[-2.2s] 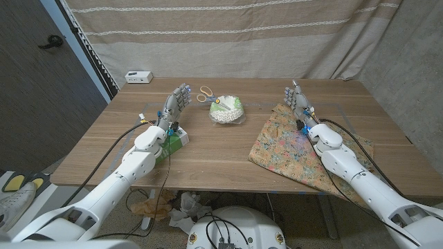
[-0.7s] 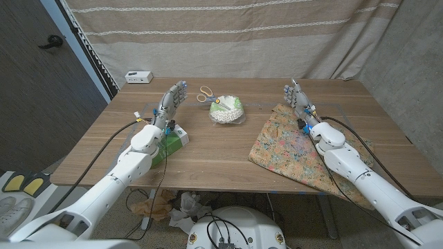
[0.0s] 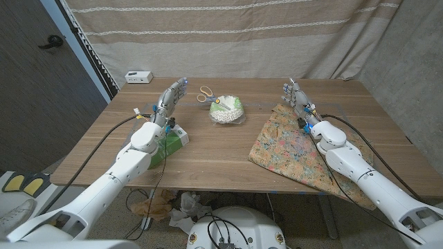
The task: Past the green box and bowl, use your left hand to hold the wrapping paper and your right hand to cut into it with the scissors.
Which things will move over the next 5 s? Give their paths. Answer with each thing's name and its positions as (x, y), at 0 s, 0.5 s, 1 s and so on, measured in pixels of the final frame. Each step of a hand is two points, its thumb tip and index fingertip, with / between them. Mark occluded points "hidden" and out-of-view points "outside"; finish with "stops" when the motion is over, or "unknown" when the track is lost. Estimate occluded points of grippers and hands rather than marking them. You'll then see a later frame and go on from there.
left hand: (185, 83)/(184, 78) (181, 80)/(185, 75) (186, 77)/(189, 72) (191, 74)/(192, 68) (194, 73)/(194, 66) (197, 75)/(196, 65) (198, 75)/(197, 65) (199, 75)/(199, 65) (202, 75)/(201, 66) (203, 77)/(205, 68) (206, 81)/(209, 72)
right hand: (290, 78)/(285, 85) (284, 78)/(280, 84) (286, 77)/(282, 82) (288, 76)/(285, 81) (290, 75)/(286, 80) (289, 74)/(286, 79) (290, 73)/(287, 78) (291, 71)/(288, 77) stops

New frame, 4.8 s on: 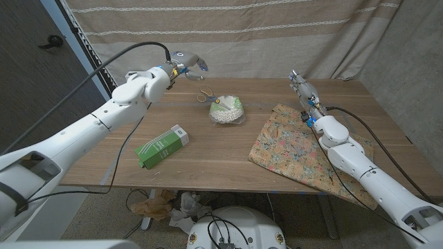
left hand: (204, 79)/(207, 70) (208, 83)/(212, 75) (211, 86)/(215, 78) (213, 89)/(217, 81) (214, 91)/(220, 84) (215, 93)/(221, 87) (216, 95)/(221, 90) (217, 98)/(221, 94) (217, 100)/(221, 96) stops

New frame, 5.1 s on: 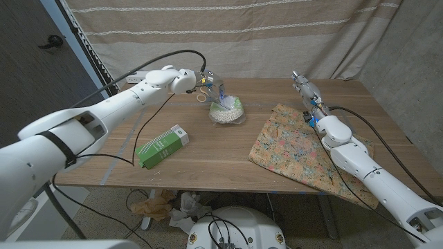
scissors with beige and blue handles: (212, 98) (211, 99) (211, 100) (211, 100) (211, 102) (213, 101) (215, 100) (217, 98) (217, 94) (217, 89) (217, 83)
left hand: (218, 102)/(222, 98) (217, 102)/(221, 99) (217, 102)/(220, 99) (217, 102)/(221, 100) (216, 104)/(219, 101) (217, 104)/(220, 101) (218, 103)/(221, 101) (219, 102)/(222, 100) (220, 97)/(223, 95) (219, 90)/(223, 88) (219, 83)/(223, 81)

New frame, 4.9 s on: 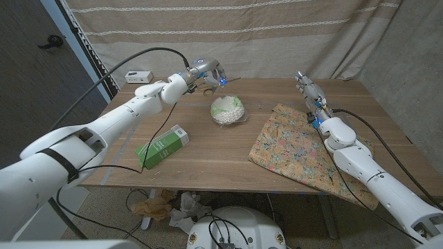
scissors with beige and blue handles: (217, 84) (218, 79) (220, 75) (224, 71) (226, 68) (228, 64) (229, 62) (230, 60) (228, 58) stops
left hand: (219, 84)/(223, 83) (221, 77)/(224, 75) (224, 72)/(225, 68) (228, 66)/(226, 62) (228, 62)/(227, 58) (229, 57)/(227, 53) (229, 54)/(227, 50) (229, 53)/(226, 49) (226, 51)/(222, 47) stops
right hand: (298, 72)/(296, 77) (298, 71)/(296, 76) (299, 70)/(297, 75) (300, 68)/(298, 73) (300, 68)/(298, 73) (300, 68)/(298, 73) (299, 68)/(296, 73) (297, 69)/(294, 73) (292, 69)/(291, 73) (283, 71)/(287, 71) (277, 72)/(281, 71)

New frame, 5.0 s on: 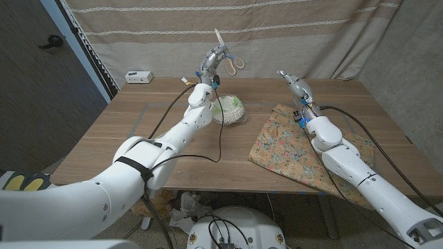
scissors with beige and blue handles: (230, 56) (233, 55) (235, 54) (239, 55) (244, 55) (250, 56) (256, 58) (261, 59) (265, 59) (270, 60) (274, 62)
left hand: (226, 50)/(223, 46) (229, 49)/(226, 45) (231, 48)/(229, 44) (235, 50)/(232, 45) (240, 49)/(238, 45) (247, 51)/(245, 46) (253, 53)/(252, 48) (258, 54)/(258, 48) (262, 53)/(262, 49) (266, 55)/(267, 50) (270, 57)/(272, 51)
right hand: (278, 72)/(281, 71) (276, 72)/(279, 68) (279, 70)/(281, 65) (281, 68)/(284, 62) (280, 68)/(283, 62) (279, 72)/(283, 63) (277, 75)/(283, 65) (278, 77)/(283, 68) (279, 79)/(284, 71) (280, 81)/(285, 72) (281, 82)/(286, 74)

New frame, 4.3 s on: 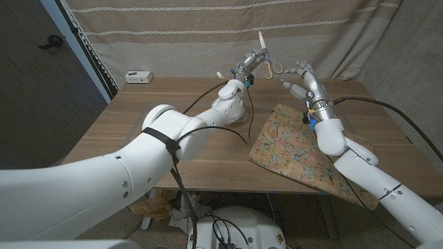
scissors with beige and blue handles: (269, 59) (273, 61) (276, 63) (280, 64) (282, 66) (282, 67) (283, 68) (283, 68) (284, 69) stops
left hand: (265, 54)/(266, 49) (269, 56)/(271, 51) (273, 58)/(275, 53) (277, 59)/(280, 54) (280, 62)/(282, 56) (280, 62)/(284, 57) (281, 63)/(284, 57) (281, 64)/(285, 58) (283, 65)/(286, 60) (284, 66)/(288, 61) (285, 67)/(290, 62)
right hand: (280, 80)/(284, 72) (281, 82)/(286, 73) (281, 83)/(287, 74) (281, 84)/(289, 75) (282, 84)/(289, 76) (282, 84)/(288, 78) (282, 84)/(288, 79) stops

